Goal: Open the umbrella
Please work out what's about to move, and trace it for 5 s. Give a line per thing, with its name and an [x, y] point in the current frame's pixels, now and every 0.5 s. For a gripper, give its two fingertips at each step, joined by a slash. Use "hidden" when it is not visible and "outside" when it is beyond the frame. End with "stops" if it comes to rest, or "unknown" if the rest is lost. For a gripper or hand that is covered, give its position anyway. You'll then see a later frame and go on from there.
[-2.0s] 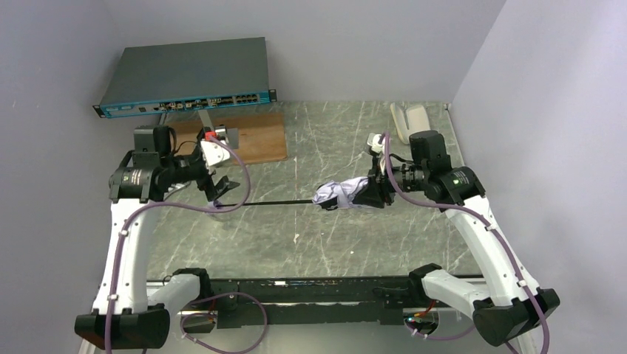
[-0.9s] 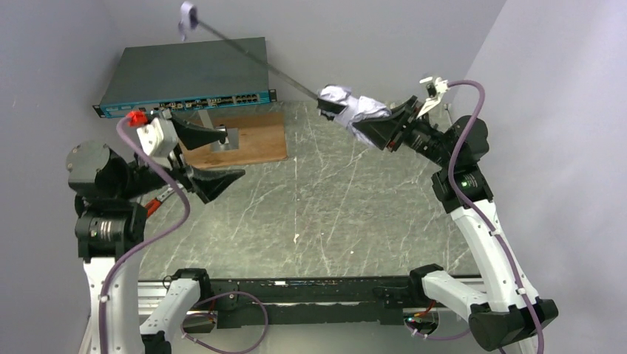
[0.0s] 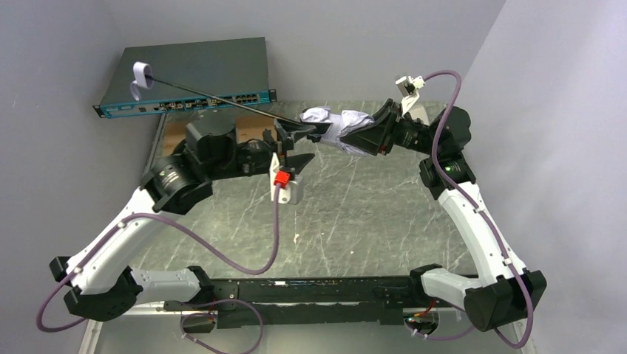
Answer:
lavender and black umbrella: [309, 120] [313, 135] [313, 143] [313, 147] [313, 149] [320, 121] [357, 81] [359, 82] [351, 93] [346, 115] [342, 150]
robot's left gripper: [315, 129]/[314, 154] [329, 145]/[325, 163] [334, 160]/[331, 172] [329, 171]/[329, 171] [315, 187]/[315, 187] [289, 174]/[291, 205] [268, 71]/[287, 102] [315, 64]/[326, 78] [326, 60]/[332, 63] [336, 64]/[336, 65] [367, 146]/[368, 147]
robot's right gripper: [342, 135]/[343, 131] [343, 151]/[344, 147] [343, 156]/[344, 152] [341, 160]/[342, 156] [338, 168]/[338, 164] [344, 143]/[346, 139] [382, 91]/[390, 86] [363, 111]/[371, 105] [360, 115]/[368, 108] [349, 166]/[371, 137] [371, 193]/[393, 170]

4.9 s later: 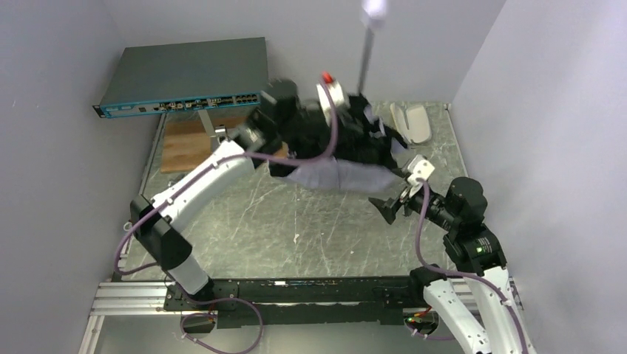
lavender and black umbrella: [341, 145] [351, 195] [359, 196] [361, 201] [361, 210] [359, 204] [340, 202] [333, 212] [330, 220] [333, 218] [334, 214]
robot's left gripper: [363, 130]/[363, 131] [363, 146]/[363, 147] [358, 124]/[359, 125] [366, 148]/[366, 149] [370, 159]/[370, 160] [362, 150]/[364, 167] [320, 160]/[326, 187] [305, 158]/[310, 187] [327, 144]/[332, 168] [335, 176]/[336, 181] [336, 180]/[337, 187]
robot's right gripper: [369, 196]/[390, 170] [381, 180]/[407, 159] [377, 172]/[401, 154] [374, 133]/[394, 111] [359, 118]/[364, 110] [361, 103]/[361, 103] [362, 101]/[362, 100] [350, 118]/[350, 118] [332, 130]/[332, 130] [328, 138]/[328, 138] [330, 149]/[330, 148]

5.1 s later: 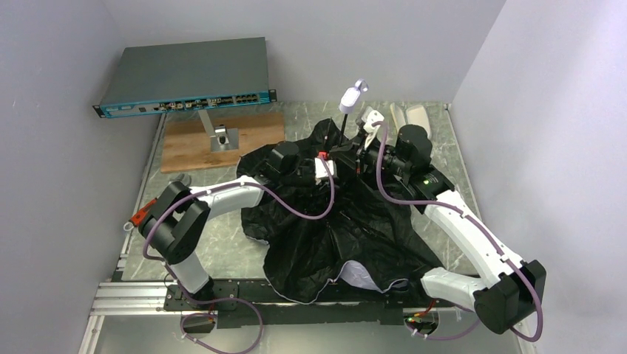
lavender and black umbrella: [335, 213] [333, 211] [335, 210] [331, 211] [324, 211] [321, 212] [318, 206] [316, 201] [324, 198] [335, 205] [339, 205]
robot's left gripper: [336, 180]/[337, 188] [332, 185]/[333, 198] [318, 170]/[323, 195] [313, 104]/[324, 134] [344, 112]/[349, 130] [351, 107]/[351, 107] [349, 90]/[349, 90] [350, 82]/[350, 82] [350, 79]/[350, 79] [312, 112]/[325, 145] [304, 164]/[308, 187]
robot's right gripper: [331, 149]/[331, 149] [328, 145]/[328, 145] [329, 146]/[329, 146] [325, 150]/[325, 150] [320, 152]/[320, 152] [318, 175]/[321, 166] [315, 175]/[316, 173] [316, 166]/[317, 164] [320, 157]/[321, 155] [330, 183]/[334, 167] [354, 172]/[358, 167]

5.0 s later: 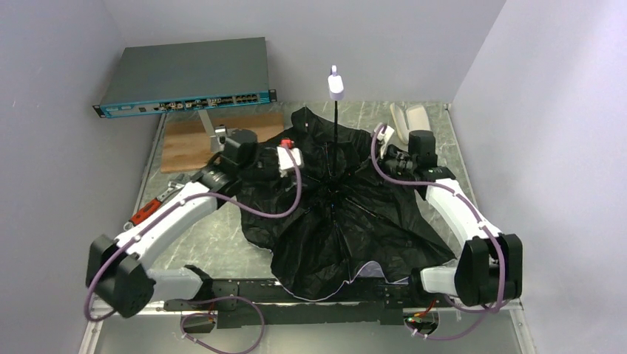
lavender and black umbrella: [339, 205] [340, 203] [339, 202] [338, 201] [346, 197] [383, 176] [413, 162] [422, 158] [431, 154] [437, 143] [414, 125]
robot's left gripper: [302, 162]/[307, 185] [318, 188]/[320, 201] [304, 189]/[307, 210] [301, 146]/[309, 177] [294, 121]/[304, 158] [292, 110]/[295, 147] [295, 104]/[287, 131] [279, 120]/[273, 152] [271, 135]/[270, 149] [276, 151]/[276, 153] [276, 148]/[276, 149]
robot's right gripper: [355, 173]/[359, 167] [344, 184]/[347, 182] [351, 179]/[360, 172] [334, 176]/[342, 159] [327, 172]/[328, 170] [335, 151]/[337, 148] [364, 152]/[366, 147] [381, 141]/[383, 136] [385, 135]/[386, 130] [391, 125]/[391, 120] [396, 110]/[396, 105]

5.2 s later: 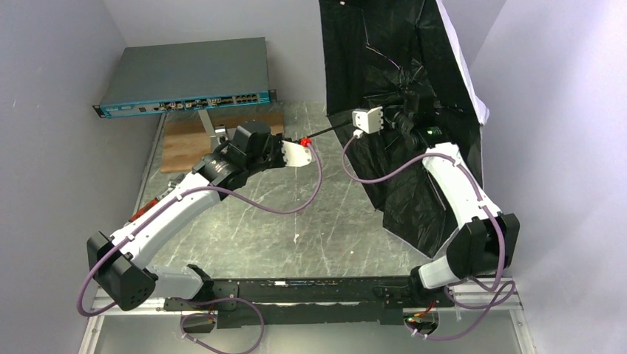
lavender and black umbrella: [404, 117] [392, 108] [409, 115] [430, 128] [450, 141] [439, 143] [433, 151] [412, 164] [431, 156] [448, 136] [468, 87]
robot's left gripper: [276, 146]/[276, 147] [288, 147]/[288, 148] [307, 157]/[307, 158] [315, 173]/[316, 174] [308, 172]/[309, 173] [296, 176]/[296, 177] [292, 180]/[292, 180] [288, 180]/[289, 181] [302, 170]/[303, 171] [316, 160]/[317, 161] [321, 150]/[321, 150]
robot's right gripper: [395, 103]/[395, 98] [398, 92]/[398, 87] [419, 113]/[424, 88] [428, 150]/[433, 124] [419, 162]/[419, 138] [418, 142]/[419, 131] [401, 145]/[401, 134] [404, 134]/[404, 129] [399, 142]/[401, 119] [381, 152]/[402, 128] [373, 129]/[393, 129]

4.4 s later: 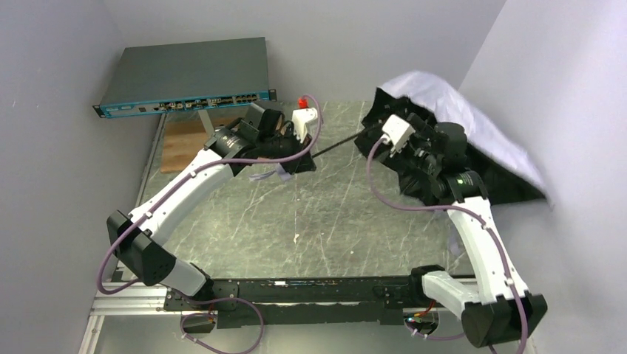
lavender and black umbrella: [446, 142] [466, 93] [493, 73] [500, 70] [488, 78] [476, 86] [473, 86] [469, 87] [459, 93] [444, 90] [431, 86]
white oblong case: hidden [411, 122] hidden [411, 122] [411, 122] [411, 122] [411, 122] [411, 122] [408, 121] [401, 119] [389, 115]
robot's left gripper: [315, 166]/[315, 166] [319, 150]/[319, 150] [330, 145]/[330, 145] [331, 146]/[331, 146] [326, 154]/[327, 155] [310, 183]/[317, 196] [329, 178]/[338, 197] [343, 201]/[344, 205] [338, 206]/[338, 206] [333, 205]/[333, 205] [334, 199]/[334, 199]
robot's right gripper: [387, 152]/[405, 127] [373, 135]/[393, 132] [392, 87]/[399, 99] [394, 63]/[396, 68] [395, 58]/[395, 58] [399, 89]/[400, 90] [406, 95]/[407, 95] [404, 101]/[405, 101] [409, 113]/[409, 113] [406, 109]/[408, 111] [413, 97]/[416, 99]

